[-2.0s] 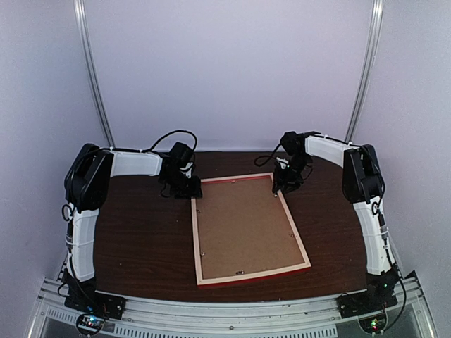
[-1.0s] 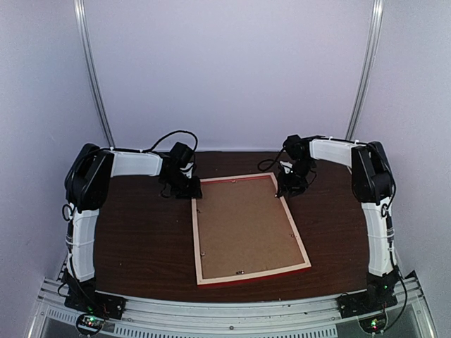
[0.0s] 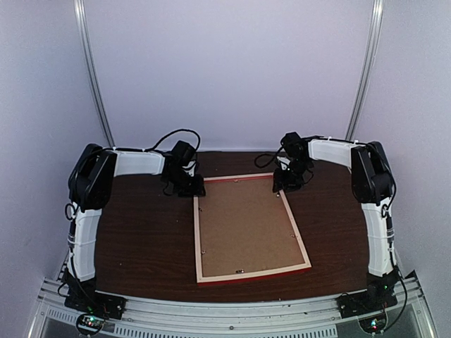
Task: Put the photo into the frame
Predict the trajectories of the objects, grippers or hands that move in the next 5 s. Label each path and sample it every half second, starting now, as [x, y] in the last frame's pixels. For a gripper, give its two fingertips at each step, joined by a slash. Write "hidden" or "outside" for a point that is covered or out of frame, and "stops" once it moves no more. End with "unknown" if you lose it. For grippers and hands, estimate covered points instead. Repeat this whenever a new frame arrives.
robot's left gripper: [194, 196]/[205, 195] [191, 193]/[208, 192] [186, 185]/[204, 184] [188, 189]/[203, 189] [190, 194]/[204, 194] [191, 196]/[205, 195] [191, 196]/[205, 196] [192, 196]/[205, 196] [192, 196]/[205, 196] [192, 198]/[205, 198] [195, 200]/[201, 200]
robot's right gripper: [274, 191]/[285, 191] [283, 200]/[294, 201] [284, 211]/[294, 211] [281, 199]/[291, 199] [280, 194]/[290, 194] [277, 194]/[287, 194] [275, 196]/[285, 196] [276, 198]/[285, 198] stops

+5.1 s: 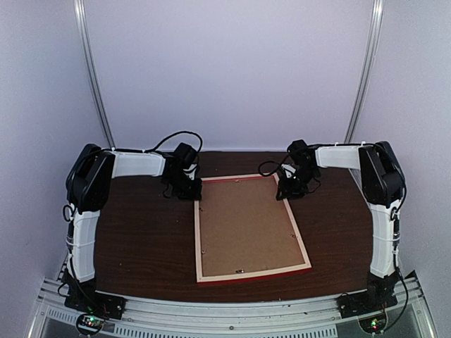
red wooden picture frame: [245, 221] [241, 226] [239, 229] stops
robot's right gripper: [277, 199]/[286, 199] [277, 200]/[287, 201] [282, 209]/[294, 209] [283, 213]/[294, 213] [285, 215]/[294, 215] [284, 215]/[295, 214] [283, 213]/[293, 214] [284, 213]/[293, 214] [285, 212]/[292, 212] [281, 210]/[290, 210] [282, 214]/[291, 213]

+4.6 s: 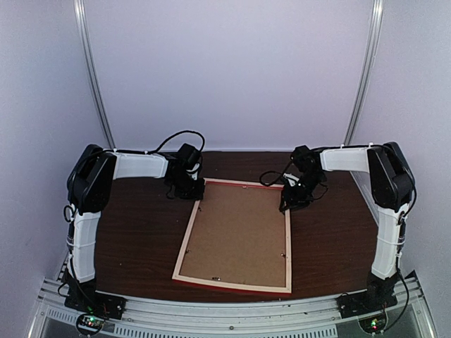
robot's left gripper: [198, 198]/[202, 198] [198, 198]/[202, 198] [198, 198]/[202, 198] [197, 198]/[202, 198] [196, 198]/[203, 198] [190, 196]/[204, 197] [185, 181]/[202, 187] [195, 184]/[207, 191] [205, 182]/[212, 186] [210, 187]/[215, 189] [202, 189]/[205, 190]
robot's right gripper: [281, 210]/[290, 210] [282, 213]/[290, 212] [284, 213]/[290, 212] [279, 211]/[290, 212] [280, 223]/[291, 223] [282, 219]/[287, 219] [270, 201]/[273, 199] [261, 202]/[268, 198] [277, 202]/[288, 200] [294, 218]/[308, 218] [302, 225]/[318, 226]

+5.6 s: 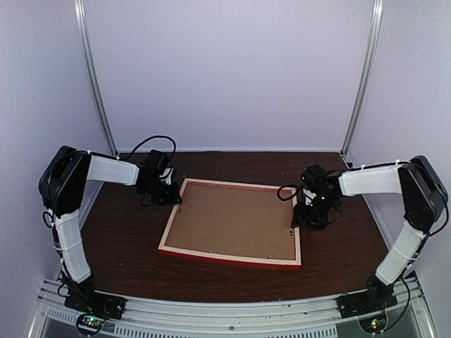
robot's left gripper: [177, 203]/[181, 202] [175, 217]/[189, 215] [174, 221]/[185, 223] [173, 221]/[182, 222] [173, 220]/[180, 221] [171, 221]/[184, 222] [170, 222]/[180, 222] [170, 222]/[178, 221] [171, 222]/[177, 222] [169, 222]/[175, 222] [165, 218]/[180, 218]
robot's right gripper: [291, 226]/[307, 229] [291, 220]/[301, 221] [294, 219]/[301, 220] [294, 219]/[300, 220] stops

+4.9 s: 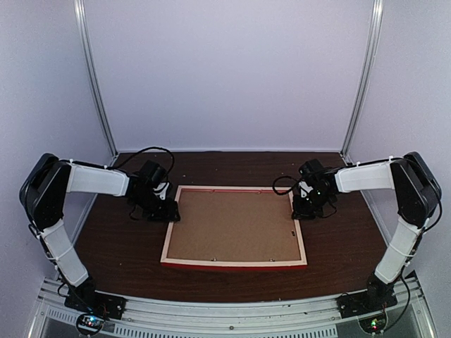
robot's left gripper: [165, 219]/[179, 219] [170, 213]/[181, 213] [172, 211]/[178, 211] [172, 211]/[177, 211] [172, 210]/[176, 210] [172, 210]/[176, 210] [172, 210]/[176, 210] [166, 210]/[181, 211] [164, 198]/[182, 199] [191, 204]/[207, 214] [213, 219]/[227, 241]
robot's right gripper: [292, 218]/[297, 219] [292, 218]/[297, 218] [288, 219]/[298, 221] [286, 229]/[299, 229] [291, 235]/[301, 235] [292, 234]/[300, 234] [294, 234]/[300, 233] [293, 233]/[305, 233] [294, 243]/[304, 243] [301, 239]/[305, 239] [305, 231]/[309, 231]

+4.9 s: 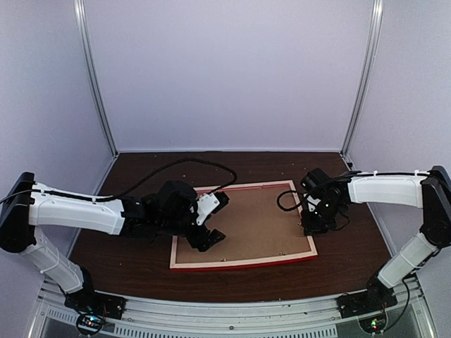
red wooden picture frame: [240, 223] [236, 219] [234, 220] [233, 219] [229, 217] [227, 216] [216, 188] [201, 187] [203, 189] [208, 191] [210, 192]
robot's left gripper: [209, 217]/[224, 237] [236, 242]/[242, 271] [246, 242]/[248, 269] [244, 245]/[245, 262] [242, 246]/[242, 255] [243, 223]/[244, 232] [233, 170]/[236, 179] [204, 156]/[206, 163] [215, 161]/[216, 168] [218, 164]/[218, 171] [219, 164]/[218, 171]
robot's right gripper: [305, 234]/[308, 234] [302, 225]/[305, 225] [301, 226]/[305, 226] [302, 225]/[305, 225] [300, 223]/[307, 223] [309, 181]/[322, 182] [322, 154]/[335, 156] [312, 141]/[327, 141] [287, 157]/[297, 140] [270, 175]/[276, 154] [274, 175]/[277, 161]

